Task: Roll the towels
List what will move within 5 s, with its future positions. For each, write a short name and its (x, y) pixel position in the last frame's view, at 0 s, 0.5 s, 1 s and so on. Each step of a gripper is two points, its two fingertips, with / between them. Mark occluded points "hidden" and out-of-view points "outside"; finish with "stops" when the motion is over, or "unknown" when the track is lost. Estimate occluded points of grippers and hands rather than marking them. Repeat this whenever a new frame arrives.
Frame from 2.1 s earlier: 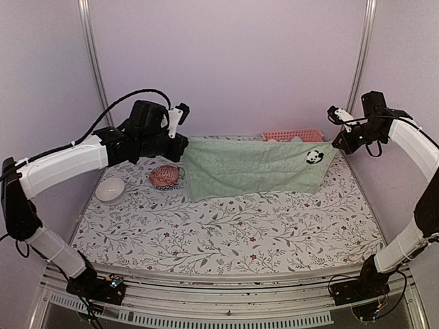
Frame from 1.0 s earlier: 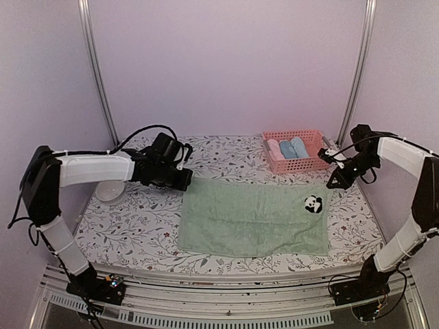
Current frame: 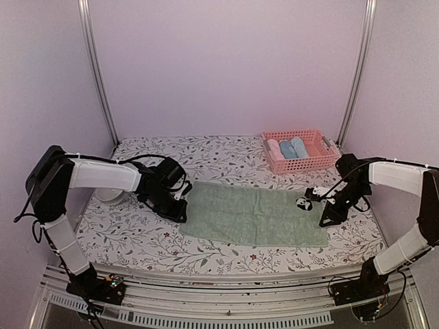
green panda towel: (254, 215) (254, 216) (253, 217) (253, 217) (253, 217) (252, 220) (253, 224) stops
robot's left gripper: (181, 220)/(186, 221) (177, 234)/(183, 235) (168, 238)/(175, 239) (173, 233)/(180, 233) (175, 240)/(176, 240) (176, 250)/(176, 250) (165, 258)/(172, 260) (172, 192)/(185, 195) (178, 174)/(185, 175) (182, 182)/(191, 184) (183, 184)/(192, 186)
robot's right gripper: (321, 225)/(323, 218) (323, 239)/(324, 233) (325, 240)/(327, 233) (325, 239)/(326, 232) (325, 240)/(326, 233) (325, 240)/(326, 232) (327, 233)/(328, 225) (322, 169)/(333, 153) (311, 173)/(317, 169) (309, 187)/(314, 185) (309, 191)/(313, 189)

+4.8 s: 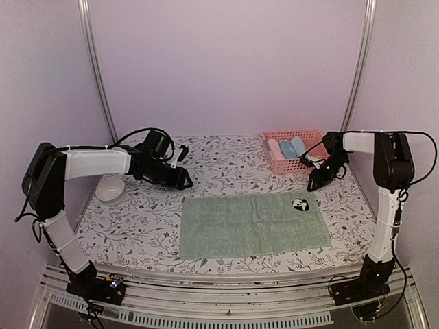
green panda towel: (253, 224) (253, 224) (254, 223) (254, 223) (254, 223) (254, 223) (254, 223) (253, 219) (251, 213) stops
robot's left gripper: (183, 184)/(192, 185) (183, 184)/(191, 186) (178, 192)/(187, 193) (180, 199)/(186, 199) (183, 195)/(189, 195) (186, 196)/(191, 197) (186, 198)/(190, 199) (186, 196)/(186, 196) (184, 180)/(184, 180) (185, 178)/(185, 178) (183, 184)/(183, 184)
robot's right gripper: (309, 190)/(314, 188) (310, 191)/(311, 190) (310, 189)/(311, 189) (310, 188)/(311, 188) (309, 188)/(310, 188) (308, 188)/(309, 188) (308, 188)/(308, 187) (308, 184)/(308, 184) (309, 176)/(310, 176) (310, 172)/(311, 171) (315, 177)/(316, 177)

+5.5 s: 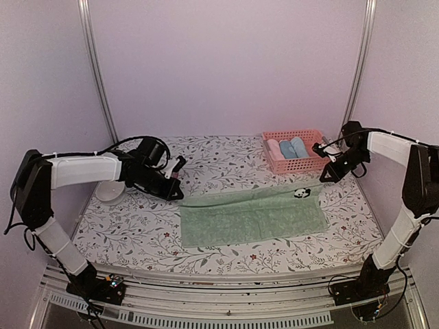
green panda towel: (253, 213) (253, 218) (254, 222) (254, 225) (254, 225) (254, 225) (254, 225) (257, 223) stops
robot's left gripper: (181, 197)/(181, 197) (179, 203)/(179, 203) (179, 216)/(179, 216) (182, 234)/(183, 234) (175, 235)/(180, 236) (174, 219)/(182, 220) (178, 221)/(183, 221) (178, 219)/(180, 219) (194, 218)/(195, 218) (193, 240)/(193, 240) (197, 242)/(197, 242)
robot's right gripper: (322, 180)/(323, 179) (325, 197)/(326, 197) (328, 207)/(328, 206) (329, 219)/(330, 218) (327, 224)/(329, 220) (324, 198)/(327, 193) (317, 209)/(317, 208) (316, 206)/(318, 205) (314, 186)/(318, 183) (311, 180)/(315, 177) (310, 186)/(313, 183)

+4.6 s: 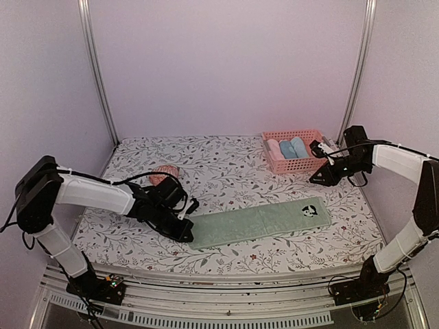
green panda towel: (259, 222) (259, 222) (259, 222) (259, 222) (259, 222) (259, 222) (260, 222) (269, 221) stops
robot's left gripper: (192, 240)/(192, 240) (195, 249)/(195, 249) (193, 243)/(193, 243) (192, 219)/(192, 219) (189, 223)/(189, 223) (198, 165)/(206, 168) (181, 140)/(193, 149) (181, 139)/(193, 148) (183, 142)/(195, 151) (184, 144)/(196, 153) (185, 146)/(197, 155)
robot's right gripper: (310, 180)/(314, 177) (310, 186)/(313, 182) (309, 186)/(313, 183) (309, 187)/(312, 184) (309, 189)/(312, 185) (316, 188)/(320, 184) (318, 219)/(320, 218) (329, 204)/(332, 202) (328, 197)/(334, 193) (328, 200)/(333, 197) (328, 202)/(334, 200)

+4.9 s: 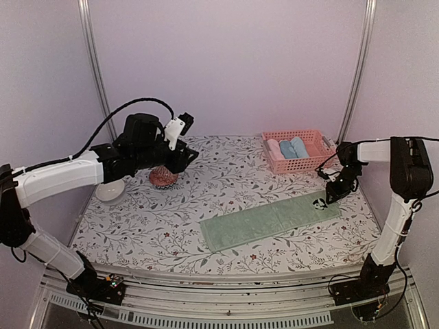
green panda towel: (272, 220) (272, 220) (272, 220) (276, 219) (284, 216) (281, 217) (275, 219) (272, 219) (270, 220) (268, 220) (266, 220)
robot's left gripper: (185, 146)/(197, 154) (187, 146)/(198, 155) (187, 146)/(198, 155) (187, 147)/(198, 156) (187, 147)/(198, 156) (187, 148)/(198, 157) (188, 150)/(199, 159) (193, 163)/(203, 169) (205, 227)/(210, 228) (216, 235)/(220, 236) (221, 236)/(224, 237)
robot's right gripper: (328, 202)/(333, 200) (331, 201)/(337, 198) (331, 203)/(335, 201) (336, 200)/(337, 200) (344, 188)/(345, 188) (313, 193)/(314, 193) (285, 208)/(285, 208) (273, 205)/(273, 205) (262, 206)/(262, 206) (256, 212)/(256, 212) (247, 212)/(248, 212)

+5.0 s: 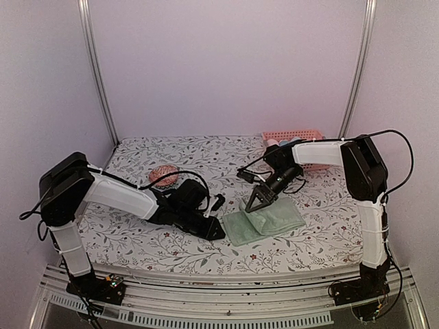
green panda towel: (266, 220) (265, 220) (263, 221) (263, 221) (262, 221) (256, 220) (253, 219) (249, 218) (243, 218) stops
robot's left gripper: (221, 236)/(225, 237) (224, 236)/(228, 237) (221, 233)/(225, 234) (223, 211)/(230, 213) (239, 213)/(240, 213) (224, 218)/(226, 218) (236, 217)/(238, 217) (222, 222)/(224, 223) (223, 193)/(225, 193) (244, 192)/(246, 193) (249, 188)/(253, 190)
robot's right gripper: (247, 211)/(247, 211) (243, 212)/(244, 213) (241, 211)/(242, 211) (284, 156)/(294, 147) (286, 192)/(292, 185) (284, 200)/(290, 193) (278, 205)/(282, 199) (277, 213)/(281, 209) (269, 234)/(270, 228) (274, 227)/(276, 221) (275, 227)/(276, 221)

